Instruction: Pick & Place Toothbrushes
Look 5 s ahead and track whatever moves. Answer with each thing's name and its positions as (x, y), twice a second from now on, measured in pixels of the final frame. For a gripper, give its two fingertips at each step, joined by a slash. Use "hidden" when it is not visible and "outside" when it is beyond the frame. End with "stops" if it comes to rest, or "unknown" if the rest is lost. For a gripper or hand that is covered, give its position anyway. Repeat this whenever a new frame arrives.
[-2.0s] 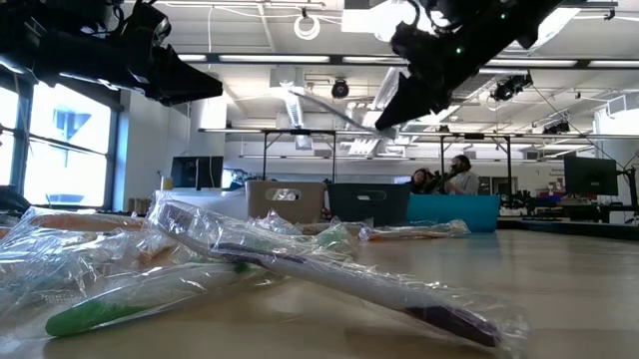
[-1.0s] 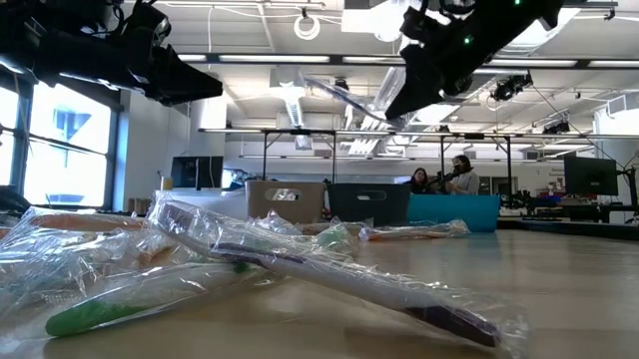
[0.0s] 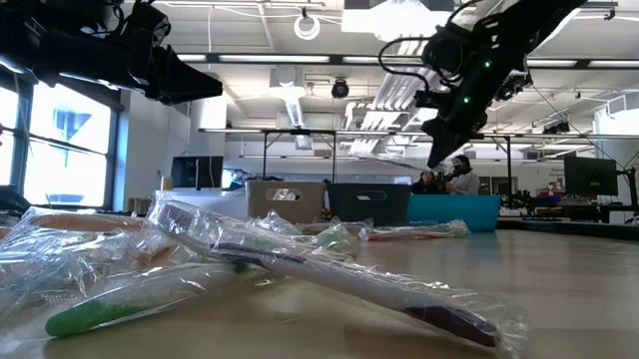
wrapped dark blue and white toothbrush: (396, 164) (416, 174) (446, 184) (446, 187) (446, 190) hidden hidden hidden hidden hidden hidden
robot's right gripper: (431, 166)/(431, 166) (448, 173)/(448, 173) (468, 183)/(468, 183) (476, 191)/(476, 191) (476, 195)/(476, 195) (468, 192)/(471, 190) (460, 190)/(463, 188) (437, 179)/(440, 177) (418, 169)/(422, 167) (412, 169)/(415, 169) (408, 169)/(411, 169)

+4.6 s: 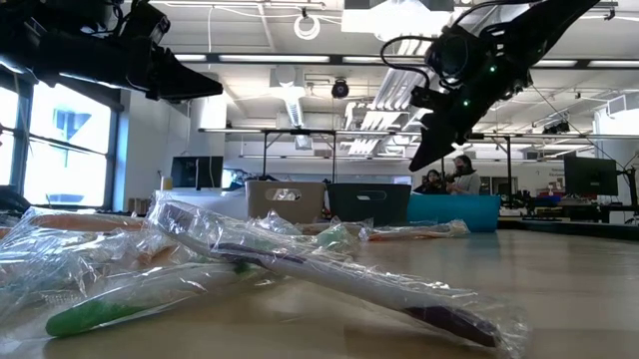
robot's right gripper: (411, 170)/(414, 169) (407, 169)/(410, 169) (408, 168)/(409, 169) (407, 167)/(409, 169) (406, 167)/(409, 169) (403, 160)/(403, 161) (392, 149)/(395, 150) (392, 148)/(395, 150) (391, 148)/(396, 147) (408, 175)/(410, 174) (420, 224)/(420, 219)

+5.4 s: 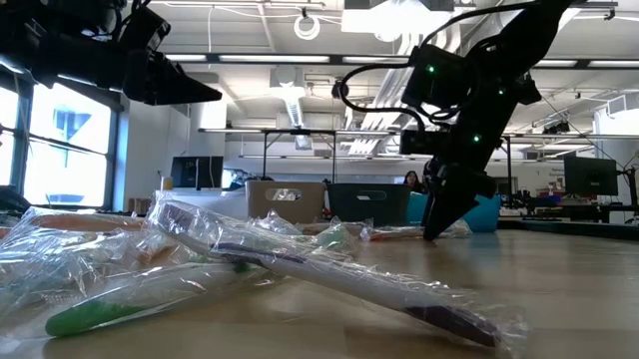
wrapped orange toothbrush: (415, 231) (419, 232) (420, 232) (403, 220) (360, 178) (335, 130) (342, 126) (357, 153) (366, 177) (369, 190) (368, 196)
robot's right gripper: (429, 244)/(427, 236) (432, 245)/(430, 241) (431, 244)/(431, 243) (412, 230)/(412, 230) (364, 183)/(364, 183) (329, 122)/(329, 122) (341, 130)/(342, 130) (357, 151)/(357, 151) (356, 181)/(356, 181) (364, 193)/(364, 193) (362, 194)/(370, 195)

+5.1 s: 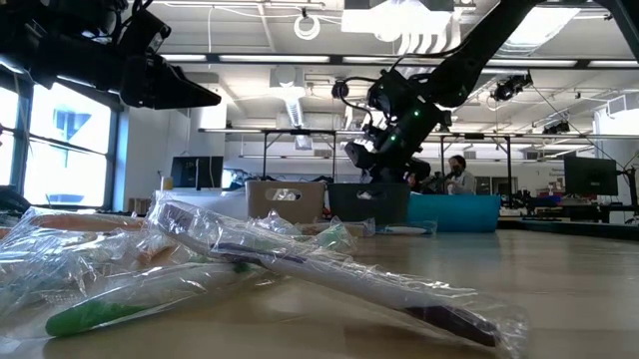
robot's right gripper: (360, 193)/(369, 194) (345, 147)/(352, 151) (324, 108)/(327, 114) (320, 102)/(322, 109) (330, 110)/(332, 117) (422, 167)/(423, 167) (444, 182)/(445, 183) (436, 204)/(439, 205) (432, 205)/(437, 206) (420, 202)/(426, 202) (412, 218)/(420, 215)

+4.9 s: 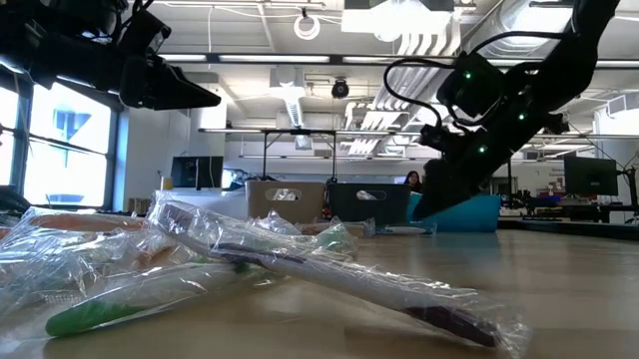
wrapped light blue toothbrush: (397, 229) (397, 229) (397, 229) (397, 229) (397, 229) (397, 229) (396, 229) (399, 229) (399, 203) (392, 135) (392, 80)
robot's right gripper: (414, 218)/(423, 216) (412, 221)/(420, 220) (411, 221)/(420, 220) (411, 221)/(419, 221) (411, 221)/(420, 221) (411, 236)/(420, 235) (405, 234)/(412, 233) (411, 242)/(412, 242) (411, 218)/(411, 218) (402, 140)/(402, 141) (415, 91)/(416, 92)

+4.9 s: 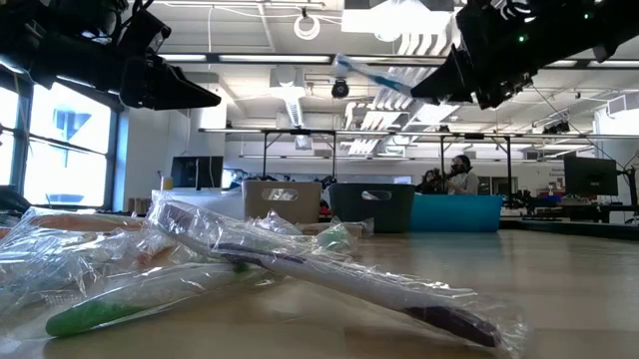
wrapped light blue toothbrush: (387, 82) (405, 97) (418, 129) (440, 146) (459, 164) (465, 180) (470, 189) (473, 204) stops
robot's right gripper: (412, 94)/(413, 95) (435, 118)/(436, 118) (443, 135)/(444, 135) (470, 112)/(471, 112) (492, 155)/(492, 155) (487, 175)/(487, 175) (486, 176)/(488, 173) (467, 170)/(472, 167) (418, 151)/(420, 153) (382, 120)/(383, 121) (363, 99)/(363, 100)

